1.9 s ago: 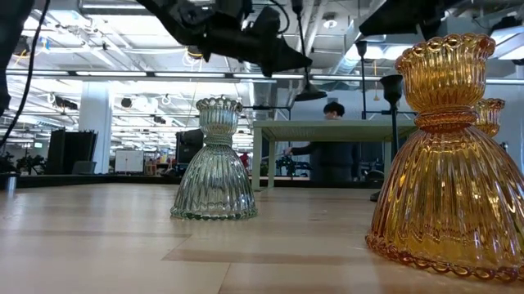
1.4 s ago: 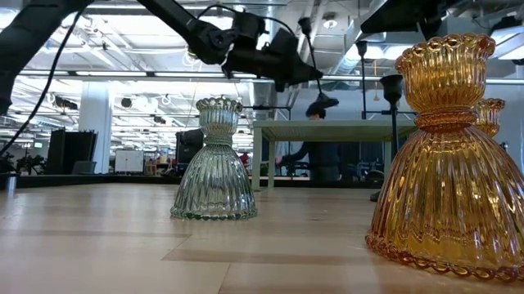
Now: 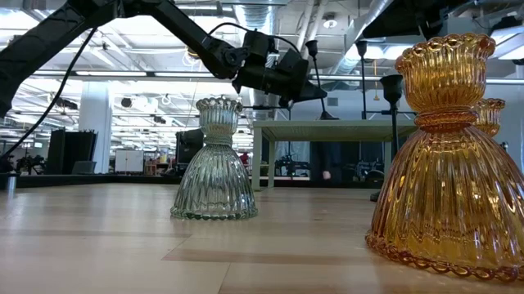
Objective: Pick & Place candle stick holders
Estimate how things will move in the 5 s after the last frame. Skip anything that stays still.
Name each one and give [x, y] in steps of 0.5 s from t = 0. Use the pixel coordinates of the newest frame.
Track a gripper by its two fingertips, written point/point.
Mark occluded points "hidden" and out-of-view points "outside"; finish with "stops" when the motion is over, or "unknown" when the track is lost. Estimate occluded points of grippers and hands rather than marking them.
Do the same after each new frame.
black metal candlestick holder: [319, 84] [319, 91] [325, 93] stops
robot's left gripper: [326, 94]/[326, 94] [326, 102]/[326, 102] [323, 105]/[325, 103] [312, 90]/[315, 88] [258, 70]/[258, 70] [232, 47]/[232, 47] stops
robot's right gripper: [364, 34]/[364, 34] [364, 35]/[364, 35] [364, 36]/[364, 36] [367, 35]/[367, 35] [411, 8]/[411, 8] [431, 40]/[431, 40] [449, 91]/[449, 91] [460, 145]/[460, 145] [451, 184]/[451, 184] [425, 162]/[425, 162] [404, 160]/[404, 161]

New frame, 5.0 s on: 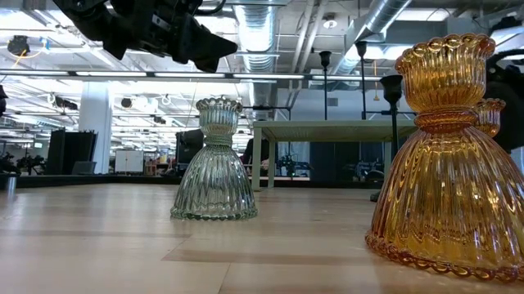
black metal candlestick holder: [395, 140] [395, 140] [392, 135] [385, 123] [350, 79] [318, 49] [303, 53] [296, 43] stops
robot's left gripper: [233, 46]/[233, 46] [233, 48]/[233, 47] [233, 48]/[232, 48] [233, 49]/[232, 48] [236, 40]/[235, 39] [268, 29]/[265, 23] [295, 37]/[294, 30] [297, 25]/[296, 18] [300, 13]/[299, 5] [314, 24]/[313, 18] [313, 22]/[313, 19]
robot's right gripper: [404, 160]/[404, 161] [390, 171]/[393, 173] [390, 173]/[390, 173] [378, 156]/[378, 156] [340, 100]/[340, 100] [313, 80]/[313, 80] [297, 81]/[297, 81] [290, 73]/[290, 73] stops

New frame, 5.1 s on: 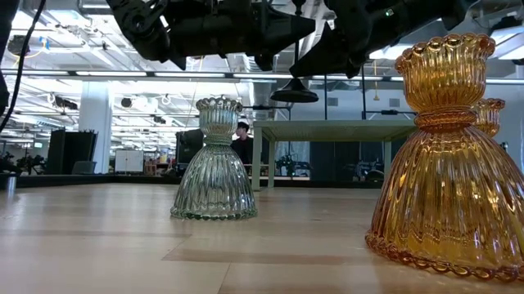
black metal candlestick holder: [296, 43] [296, 43] [296, 47] [291, 58] [283, 61] [282, 74] [287, 90] [286, 93] [288, 96] stops
robot's left gripper: [313, 22]/[313, 20] [313, 21]/[313, 20] [313, 24]/[313, 24] [306, 42]/[307, 42] [295, 50]/[295, 50] [293, 64]/[294, 63] [299, 84]/[299, 84] [294, 85]/[294, 85] [295, 85]/[295, 85] [299, 93]/[299, 92] [300, 94]/[300, 94]
robot's right gripper: [291, 73]/[291, 73] [291, 73]/[291, 73] [293, 68]/[295, 71] [359, 62]/[359, 66] [405, 97]/[405, 97] [418, 122]/[418, 122] stops

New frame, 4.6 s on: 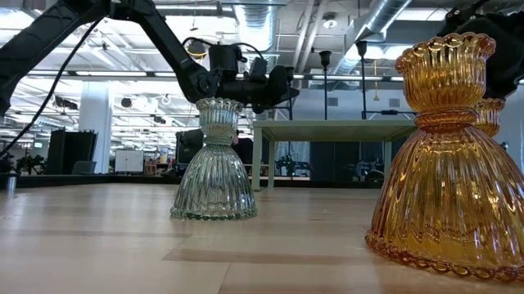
amber glass candle holder: [483, 161] [483, 161] [483, 161] [483, 161] [483, 161] [483, 161] [483, 161] [483, 161] [483, 161] [455, 162] [420, 164]
robot's left gripper: [299, 93]/[300, 92] [300, 94]/[300, 94] [298, 97]/[301, 94] [295, 92]/[301, 88] [278, 92]/[283, 87] [240, 100]/[240, 99] [168, 92]/[167, 92] [138, 73]/[137, 73] [129, 82]/[128, 81] [139, 73]/[139, 72] [141, 71]/[140, 71]
robot's right gripper: [416, 120]/[416, 120] [416, 120]/[416, 120] [417, 121]/[417, 121] [417, 121]/[417, 121] [417, 121]/[417, 121] [417, 121]/[417, 121] [417, 121]/[417, 121] [453, 128]/[453, 128] [470, 118]/[470, 118] outside [440, 206]/[440, 206]

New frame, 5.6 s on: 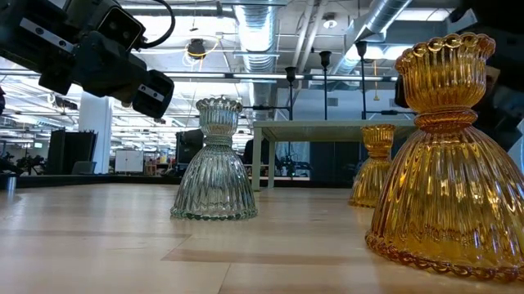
amber glass candle holder: [378, 167] [375, 167] [331, 167] [313, 167] [303, 167] stops
robot's left gripper: [141, 71]/[140, 71] [141, 71]/[140, 71] [141, 71]/[141, 71] [149, 76]/[148, 75] [179, 98]/[178, 98] [210, 110]/[210, 110] [253, 131]/[253, 131] [262, 125]/[261, 125] [272, 142]/[272, 141] [300, 152]/[304, 150] [314, 157]/[320, 154]
robot's right gripper: [401, 192]/[401, 192] [403, 199]/[403, 199] [347, 173]/[347, 173] [317, 149]/[317, 149] [317, 134]/[317, 134] [346, 61]/[346, 61] [374, 9]/[374, 9] outside outside outside [381, 3]/[381, 3]

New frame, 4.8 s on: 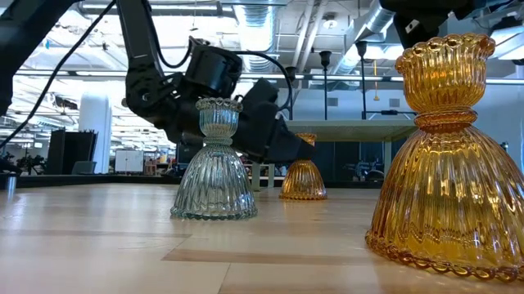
amber glass candle holder: [303, 167] [303, 167] [303, 167] [294, 139] [273, 52] [283, 70] [285, 92] [288, 101] stops
robot's left gripper: [314, 156]/[320, 154] [314, 157]/[320, 154] [315, 156]/[319, 155] [307, 132]/[310, 128] [277, 46]/[281, 40] [291, 66]/[296, 62] [290, 85]/[296, 82] [291, 99]/[297, 96] [294, 102]/[300, 98] [294, 101]/[301, 98] [293, 101]/[303, 95]

